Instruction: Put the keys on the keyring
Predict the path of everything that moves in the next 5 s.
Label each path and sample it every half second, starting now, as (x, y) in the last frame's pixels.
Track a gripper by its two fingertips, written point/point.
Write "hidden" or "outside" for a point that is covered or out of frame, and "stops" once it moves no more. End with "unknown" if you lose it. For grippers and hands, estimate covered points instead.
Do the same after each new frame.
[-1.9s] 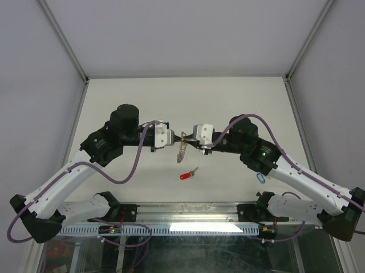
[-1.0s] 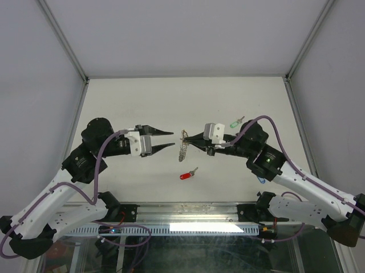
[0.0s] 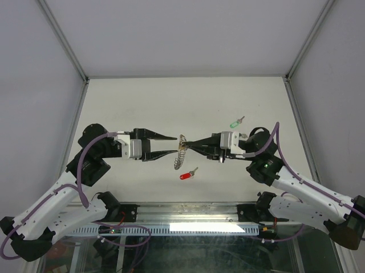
metal keyring with wire clips: (180, 152) (181, 152) (182, 151) (181, 151) (179, 152) (180, 152) (180, 152) (179, 151) (180, 149) (185, 141) (180, 143)
robot's left gripper: (178, 140)/(178, 150) (180, 142)/(180, 150) (173, 140)/(174, 152) (178, 138)/(179, 145) (179, 140)/(179, 145) (179, 140)/(179, 145) (179, 141)/(179, 143) (179, 142)/(179, 143) (179, 140)/(179, 141) (182, 132)/(182, 132) (180, 130)/(181, 131)
robot's right gripper: (182, 144)/(182, 144) (183, 145)/(183, 145) (184, 142)/(184, 142) (181, 144)/(181, 144) (179, 144)/(179, 144) (179, 142)/(179, 142) (179, 141)/(179, 141) (180, 144)/(181, 139) (191, 141)/(194, 132) (202, 134)/(209, 128) (211, 134)/(218, 131)

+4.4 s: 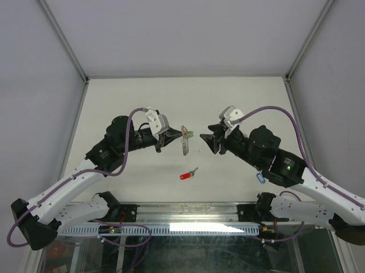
metal keyring with wire clips: (185, 140) (181, 142) (177, 144) (177, 144) (177, 144) (176, 145) (175, 146) (174, 147) (175, 146) (176, 144) (179, 141)
key with green tag: hidden hidden hidden hidden (237, 122) (237, 122) (236, 122) (234, 120) (217, 124) (202, 134) (196, 144)
robot's left gripper: (182, 133)/(183, 134) (181, 130)/(181, 131) (177, 131)/(178, 132) (173, 133)/(174, 134) (174, 136)/(174, 137) (174, 136)/(174, 137) (174, 138)/(174, 138) (174, 138)/(175, 139) (174, 138)/(174, 138) (172, 136)/(173, 137) (177, 131)/(177, 131)
robot's right gripper: (201, 134)/(207, 127) (208, 136)/(215, 133) (221, 135)/(229, 136) (236, 127)/(241, 130) (236, 118)/(242, 120) (237, 120)/(241, 122) (237, 121)/(239, 122) (238, 121)/(238, 121) (220, 112)/(220, 112) (205, 128)/(205, 128) (197, 141)/(197, 141)

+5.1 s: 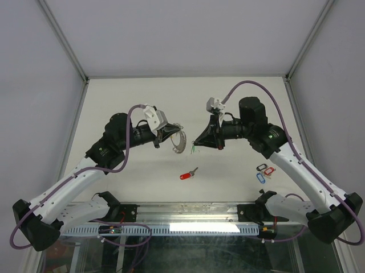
key with green tag: (193, 147) (188, 143) (187, 138) (186, 135) (186, 134) (187, 134) (188, 134) (188, 134) (188, 135) (188, 135) (189, 139)
robot's right gripper: (194, 143)/(194, 143) (189, 138)/(189, 138) (186, 133)/(186, 133) (185, 129)/(185, 129) (185, 128)/(185, 128) (186, 128)/(186, 128) (186, 129)/(186, 129) (185, 129)/(185, 129) (186, 129)/(186, 128) (192, 130)/(193, 125) (196, 133)/(197, 123)

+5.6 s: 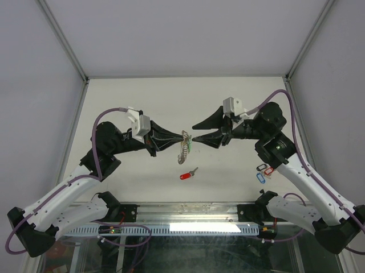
key with green tag: (189, 144) (190, 146) (190, 147) (190, 147) (190, 148) (194, 149) (198, 150) (200, 151) (198, 152) (198, 151) (194, 149)
robot's left gripper: (184, 137)/(184, 138) (185, 138)/(185, 139) (185, 138)/(185, 139) (185, 138)/(185, 139) (185, 138)/(185, 139) (184, 137)/(184, 141) (182, 130)/(183, 138) (184, 134)/(186, 145) (188, 138)/(189, 145) (189, 142)/(189, 143) (189, 143)/(189, 143)
robot's right gripper: (192, 138)/(192, 128) (189, 140)/(189, 131) (188, 141)/(188, 134) (187, 143)/(187, 137) (186, 142)/(185, 140) (187, 139)/(187, 139) (191, 141)/(191, 141) (193, 143)/(193, 143) (190, 143)/(190, 143) stops

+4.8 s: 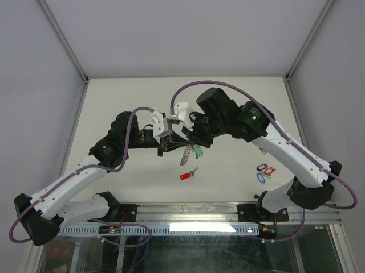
metal keyring with wire clips: (186, 154) (186, 151) (186, 149) (185, 142) (184, 142) (183, 142) (183, 142) (182, 145) (184, 146) (186, 152) (185, 156)
key with green tag: (197, 151) (190, 146) (190, 146) (189, 138) (188, 138) (188, 137) (188, 137) (187, 139) (188, 142) (190, 149) (190, 155)
robot's left gripper: (189, 142)/(189, 143) (188, 142)/(188, 143) (186, 140)/(186, 141) (184, 131)/(185, 132) (184, 130)/(185, 130) (184, 130)/(184, 131) (184, 130)/(184, 131) (184, 131)/(185, 132) (185, 133)/(185, 134) (186, 140)/(186, 141) (187, 146)/(187, 147)
robot's right gripper: (190, 142)/(190, 142) (193, 144)/(194, 138) (196, 131)/(200, 127) (193, 126)/(196, 125) (188, 129)/(189, 128) (187, 129)/(188, 129) (188, 129)/(188, 129) (186, 133)/(186, 133) (193, 133)/(195, 129) (196, 143)/(198, 135) (191, 151)/(192, 143)

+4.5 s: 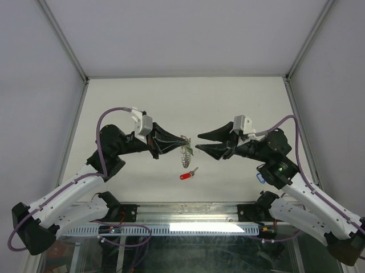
metal keyring with wire clips: (186, 152) (185, 156) (185, 158) (184, 158) (181, 158) (183, 156) (192, 154) (198, 158) (196, 161) stops
key with green tag: (190, 150) (190, 155) (190, 156) (189, 156) (188, 157) (191, 153) (199, 149) (204, 154) (202, 158) stops
robot's left gripper: (186, 141)/(187, 142) (187, 146)/(187, 147) (187, 148)/(187, 149) (187, 148)/(187, 149) (187, 148)/(187, 149) (186, 142)/(186, 148) (182, 135)/(183, 144) (185, 135)/(188, 152) (190, 142)/(192, 153) (195, 146)/(196, 152) (196, 149)/(196, 152)
robot's right gripper: (195, 144)/(197, 135) (191, 151)/(191, 143) (190, 151)/(190, 143) (187, 152)/(187, 147) (185, 150)/(185, 150) (188, 145)/(188, 145) (195, 145)/(195, 145) (202, 150)/(202, 150) (203, 152)/(203, 152) (200, 153)/(200, 153) (200, 151)/(200, 151)

